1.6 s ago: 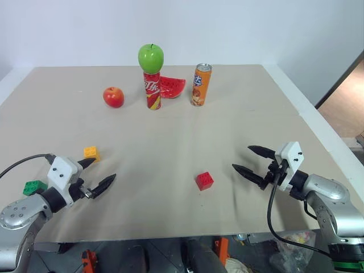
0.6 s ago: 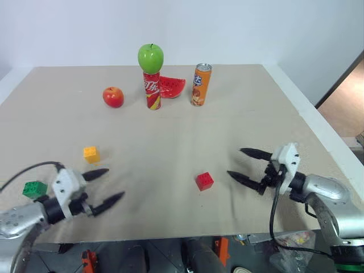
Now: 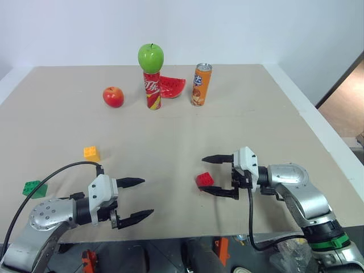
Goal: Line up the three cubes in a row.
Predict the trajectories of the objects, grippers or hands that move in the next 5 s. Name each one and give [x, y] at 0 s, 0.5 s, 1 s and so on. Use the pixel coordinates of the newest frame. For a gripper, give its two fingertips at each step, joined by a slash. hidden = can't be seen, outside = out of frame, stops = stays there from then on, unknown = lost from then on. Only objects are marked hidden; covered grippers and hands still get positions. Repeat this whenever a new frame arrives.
red toy brick: [204, 181] [204, 181] [204, 180] [201, 174] [186, 160] [186, 168] stops
left gripper: [145, 180]/[154, 210] [144, 182]/[155, 211] [144, 183]/[155, 211] [143, 180]/[155, 207] [142, 174]/[155, 198] [141, 175]/[154, 199] [135, 170]/[150, 192] [81, 153]/[110, 160] [53, 167]/[82, 168] [24, 180]/[55, 176] [13, 186]/[43, 180]
right gripper: [201, 160]/[198, 188] [199, 163]/[200, 191] [197, 167]/[201, 192] [193, 169]/[195, 182] [179, 155]/[179, 168] [181, 161]/[180, 177] [180, 154]/[181, 177] [176, 135]/[176, 163] [174, 136]/[174, 165] [171, 137]/[172, 167] [170, 138]/[172, 168]

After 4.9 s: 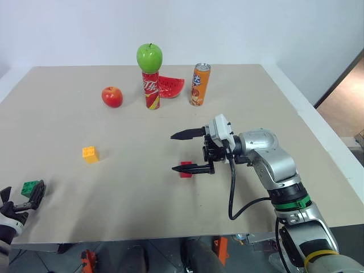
green toy brick: [35, 189] [40, 186] [45, 184] [127, 168] [157, 163] [165, 168] [166, 171] stops
left gripper: [11, 187]/[42, 180] [23, 184]/[48, 180] [35, 181]/[54, 181] [126, 161]/[136, 173] [158, 155]/[162, 167] [167, 160]/[170, 172] [168, 163]/[170, 176] [153, 157]/[159, 169] [116, 140]/[132, 150] [78, 130]/[105, 133] [69, 139]/[99, 138]
right gripper: [170, 138]/[172, 168] [172, 138]/[173, 169] [173, 139]/[175, 169] [179, 138]/[181, 168] [185, 137]/[186, 167] [187, 138]/[187, 167] [189, 139]/[188, 168] [191, 140]/[190, 168] [192, 140]/[192, 169] stops

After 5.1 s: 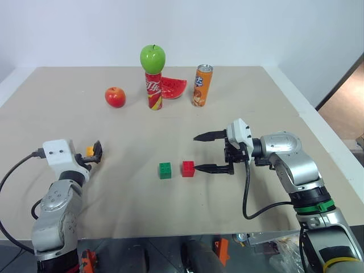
yellow toy brick: [92, 154] [92, 153] [98, 152] [120, 156] [129, 164] [132, 166] [137, 170] [140, 173] stops
left gripper: [69, 141]/[98, 140] [77, 146]/[99, 145] [89, 149]/[105, 149] [112, 153]/[127, 154] [123, 159]/[137, 164] [129, 159]/[139, 169] [138, 162]/[142, 176] [142, 166]/[144, 180] [143, 167]/[145, 184] [148, 167]/[147, 189] [136, 157]/[137, 183]

